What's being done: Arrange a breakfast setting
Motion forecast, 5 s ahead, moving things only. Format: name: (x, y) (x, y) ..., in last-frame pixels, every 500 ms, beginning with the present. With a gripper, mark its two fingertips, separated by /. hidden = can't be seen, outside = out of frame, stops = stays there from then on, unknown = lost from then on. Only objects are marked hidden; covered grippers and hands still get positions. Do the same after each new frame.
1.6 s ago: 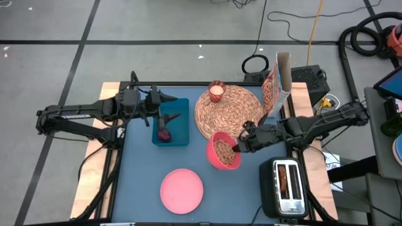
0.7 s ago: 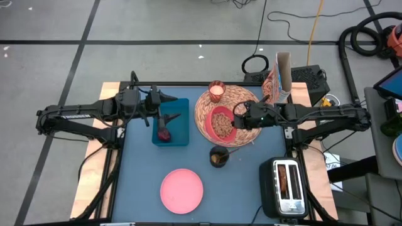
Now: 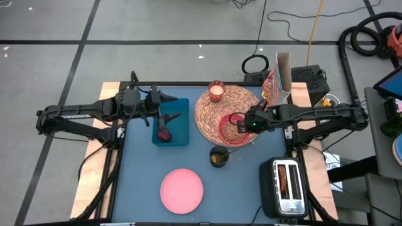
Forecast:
pink bowl of cereal: (234, 130) (240, 129) (243, 128) stops
robot's left gripper: (177, 99)/(181, 113) (177, 99)/(181, 113) (177, 99)/(181, 114) (177, 101)/(180, 115) (177, 101)/(180, 115) (176, 101)/(180, 116) (176, 101)/(180, 116) (176, 101)/(180, 116) (176, 101)/(180, 116) (176, 109)/(179, 122) (157, 143)/(163, 154)
robot's right gripper: (245, 129)/(245, 129) (253, 128)/(253, 128) (256, 129)/(256, 129) (256, 128)/(256, 128) (256, 128)/(257, 129) (254, 128)/(258, 129) (252, 128)/(261, 129) (252, 127)/(261, 128) (253, 121)/(261, 122) (244, 116)/(249, 114) (243, 117)/(248, 113)

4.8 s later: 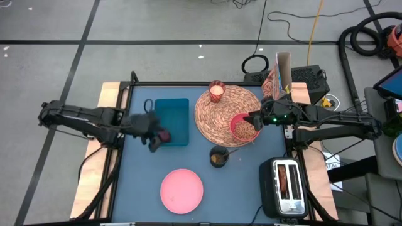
pink plate: (182, 191) (182, 191) (182, 191) (182, 191) (182, 191) (181, 193) (182, 191) (191, 165) (202, 135) (209, 127) (212, 122)
robot's left gripper: (164, 130)/(169, 141) (157, 155)/(164, 165) (166, 165)/(174, 176) (168, 168)/(175, 177) (169, 174)/(172, 177) (170, 178)/(170, 179) (171, 176)/(171, 176) (179, 151)/(179, 151) (187, 117)/(187, 117) (195, 118)/(195, 118) (196, 119)/(196, 119)

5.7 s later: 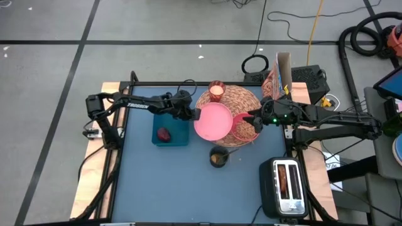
robot's left gripper: (197, 119)/(197, 119) (197, 119)/(198, 119) (197, 119)/(198, 119) (197, 119)/(198, 119) (197, 119)/(199, 119) (197, 118)/(200, 119) (197, 115)/(201, 116) (193, 109)/(198, 111) stops
robot's right gripper: (243, 117)/(248, 113) (243, 117)/(248, 113) (243, 117)/(248, 113) (243, 117)/(248, 113) (243, 117)/(248, 113) (243, 117)/(248, 113) (243, 117)/(248, 113) (242, 121)/(244, 115) (252, 121)/(250, 115) (268, 121)/(272, 115) (268, 152)/(277, 148)

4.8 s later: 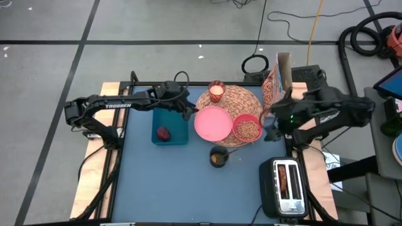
brown bagel half: (282, 179) (282, 179) (282, 179) (282, 179) (282, 179) (282, 179) (282, 179) (282, 179) (283, 180) (286, 179) (287, 171)
robot's right gripper: (266, 140)/(274, 137) (273, 164)/(283, 161) (280, 175)/(291, 171) (278, 177)/(289, 173) (281, 179)/(291, 174) (281, 178)/(291, 174) (280, 178)/(288, 175) (280, 177)/(286, 175) (284, 176)/(286, 175) (288, 173)/(290, 173) (296, 168)/(297, 167)

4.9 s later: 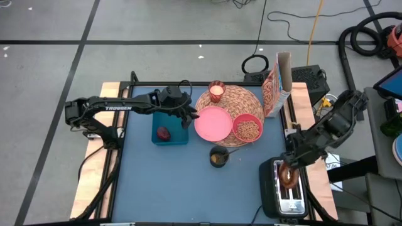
brown bagel half: (288, 175) (281, 154) (262, 120) (237, 112) (217, 103) (211, 107) (211, 111) (212, 112) (212, 113) (214, 117) (214, 119)
robot's left gripper: (196, 112)/(198, 117) (196, 112)/(198, 117) (197, 111)/(199, 117) (197, 111)/(198, 117) (190, 112)/(192, 118) (184, 114)/(186, 120) stops
robot's right gripper: (294, 169)/(296, 169) (288, 151)/(289, 151) (273, 120)/(274, 120) (245, 117)/(246, 116) (224, 107)/(224, 106) (215, 110)/(215, 109) (213, 114)/(213, 113) (216, 116)/(216, 114) (215, 118)/(215, 117) stops

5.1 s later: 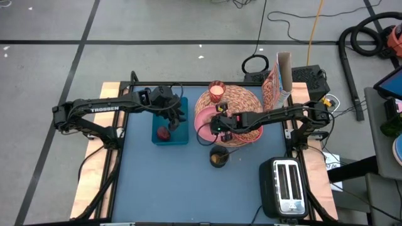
robot's left gripper: (184, 115)/(185, 120) (184, 115)/(185, 120) (184, 115)/(185, 120) (183, 115)/(185, 120) (166, 122)/(169, 127) (164, 123)/(168, 129) (163, 121)/(169, 131) (161, 121)/(168, 130) (157, 121)/(165, 131) (157, 125)/(165, 135) (157, 126)/(165, 136)
robot's right gripper: (216, 121)/(215, 117) (216, 123)/(215, 115) (216, 126)/(214, 117) (217, 121)/(218, 111) (216, 118)/(218, 108) (216, 118)/(218, 108) (216, 118)/(218, 108) (215, 123)/(216, 113) stops

